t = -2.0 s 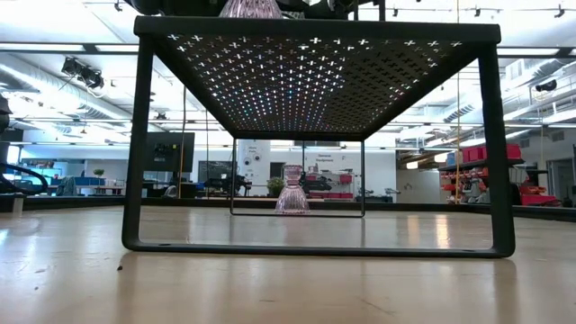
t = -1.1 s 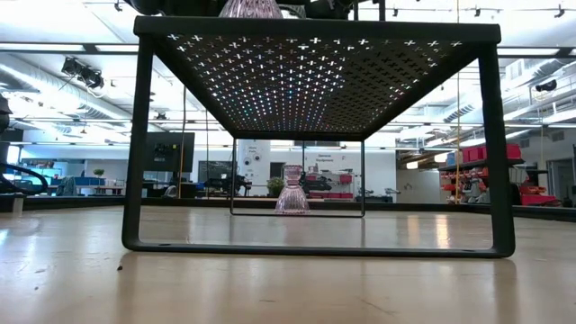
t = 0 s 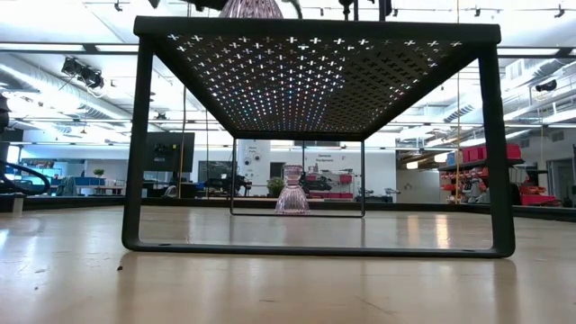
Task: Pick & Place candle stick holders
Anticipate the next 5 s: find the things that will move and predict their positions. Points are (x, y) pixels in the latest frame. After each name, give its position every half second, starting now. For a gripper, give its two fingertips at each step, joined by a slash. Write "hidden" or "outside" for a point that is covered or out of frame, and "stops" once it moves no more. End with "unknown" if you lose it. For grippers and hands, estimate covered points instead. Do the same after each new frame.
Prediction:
clear glass candlestick holder: hidden hidden (209, 3) (155, 11) (139, 40) (196, 21) (216, 25) hidden hidden hidden hidden
left gripper: outside outside outside (167, 4)/(148, 13) (152, 26)/(135, 46) (206, 17)/(194, 33) (236, 27)/(226, 42) (266, 49)/(256, 62) (280, 65)/(269, 75) (282, 68)/(269, 78) (283, 65)/(264, 76)

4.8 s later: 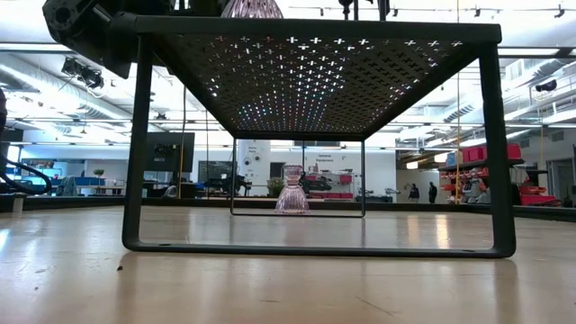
left gripper: (283, 68)/(266, 78) (283, 59)/(261, 72) (298, 11)/(270, 38) outside outside outside outside outside outside outside outside
right gripper: outside outside outside outside (344, 43)/(351, 52) (347, 86)/(353, 95) (325, 152)/(328, 155) (310, 158)/(306, 154) (304, 160)/(296, 153) (309, 161)/(300, 157) (312, 171)/(305, 169)

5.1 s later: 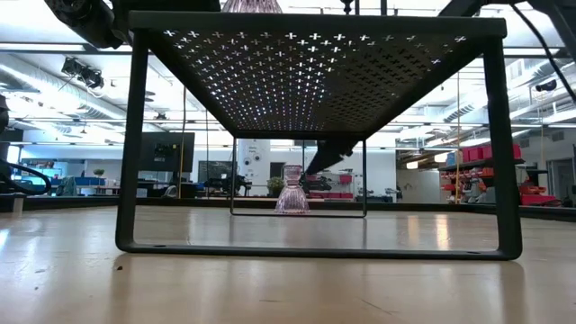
pink glass candlestick holder: (292, 190) (289, 190) (287, 190) (286, 190) (285, 190) (287, 188) (278, 163) hidden hidden hidden hidden
right gripper: (311, 175)/(305, 173) (302, 173)/(299, 170) (295, 173)/(293, 168) (289, 174)/(289, 168) (283, 175)/(284, 167) (283, 173)/(285, 169) (274, 148)/(277, 145) outside outside outside outside

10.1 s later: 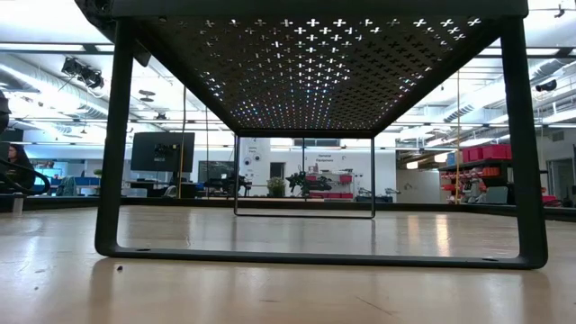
left gripper: outside outside outside outside outside outside outside outside (148, 81)/(137, 92) (144, 114)/(134, 126) (139, 148)/(131, 159)
right gripper: outside outside outside outside outside outside outside outside (427, 70)/(423, 94) (427, 94)/(426, 115) (427, 119)/(428, 137)

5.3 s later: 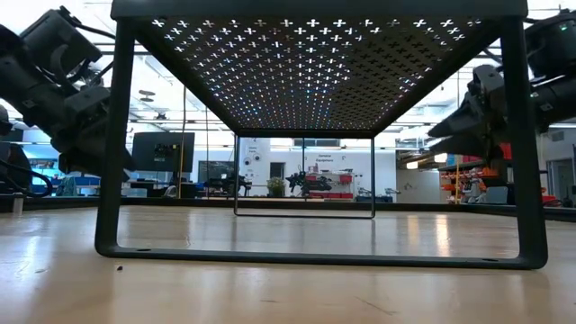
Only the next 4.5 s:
left gripper: (136, 168)/(129, 179) (149, 108)/(146, 128) (156, 79)/(155, 104) (157, 72)/(157, 98) (159, 64)/(160, 92) stops
right gripper: (428, 133)/(429, 149) (440, 88)/(434, 106) (447, 66)/(438, 87) (451, 61)/(442, 83) (455, 55)/(445, 79) stops

